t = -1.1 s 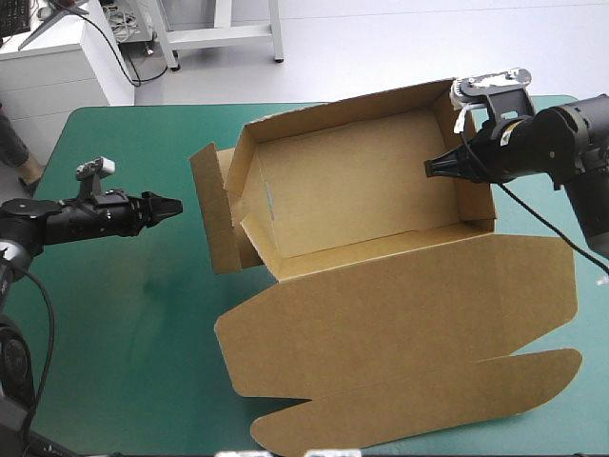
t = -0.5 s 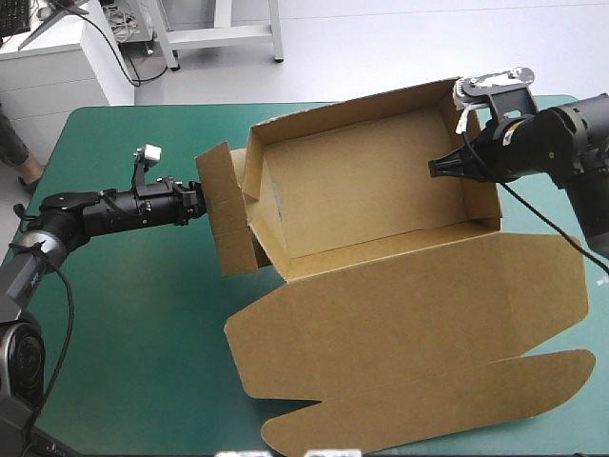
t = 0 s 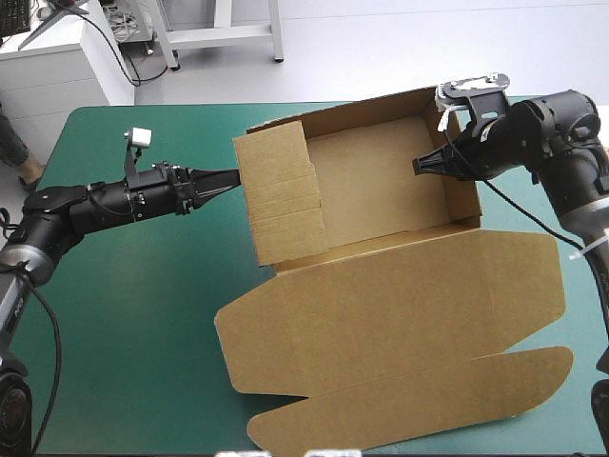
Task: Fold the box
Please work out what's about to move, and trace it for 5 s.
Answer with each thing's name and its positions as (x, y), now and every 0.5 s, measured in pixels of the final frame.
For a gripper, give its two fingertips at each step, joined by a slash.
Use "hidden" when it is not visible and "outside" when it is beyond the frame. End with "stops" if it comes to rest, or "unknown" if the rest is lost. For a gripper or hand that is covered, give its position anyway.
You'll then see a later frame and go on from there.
brown cardboard box: (385, 277) (372, 278) (356, 279) (343, 284) (340, 290) (341, 292) (343, 290) (346, 288) stops
left gripper: (243, 174)/(243, 180) (252, 172)/(252, 178) (255, 174)/(255, 180) (243, 188)/(237, 191) (245, 193)/(236, 194) (251, 194)/(241, 195) (256, 195)/(246, 196) (260, 194)/(248, 195) (265, 183)/(242, 185) (247, 137)/(222, 140) (178, 104)/(165, 111)
right gripper: (450, 170)/(460, 171) (435, 170)/(445, 171) (417, 170)/(427, 171) (395, 174)/(404, 174) (389, 180)/(399, 180) (388, 185)/(398, 185) (388, 187)/(397, 187) (387, 187)/(398, 186) (385, 173)/(403, 168) (392, 149)/(409, 145) (396, 141)/(410, 139)

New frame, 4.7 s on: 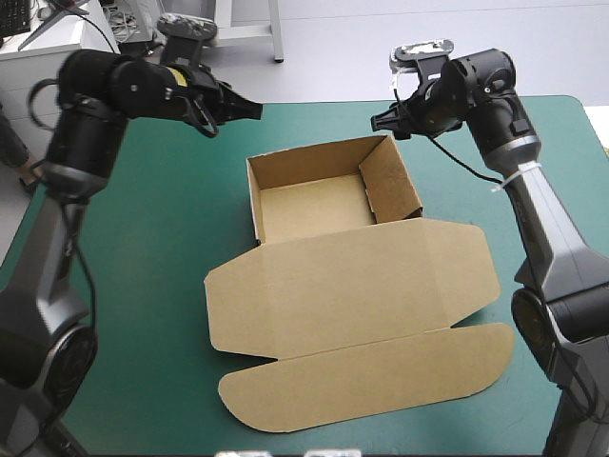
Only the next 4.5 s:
brown cardboard box: (349, 288) (349, 288) (349, 288) (386, 278) (483, 250) (519, 240) stops
left gripper: (233, 109)/(209, 112) (144, 102)/(137, 110) (125, 262)/(126, 268) (114, 362)/(120, 368) stops
right gripper: (397, 137)/(411, 134) (396, 144)/(410, 142) (394, 168)/(405, 166) (440, 182)/(448, 181) (564, 179)/(566, 181) (607, 176)/(607, 181) outside (507, 86)/(528, 91) (485, 148)/(501, 155) (494, 265)/(503, 266)

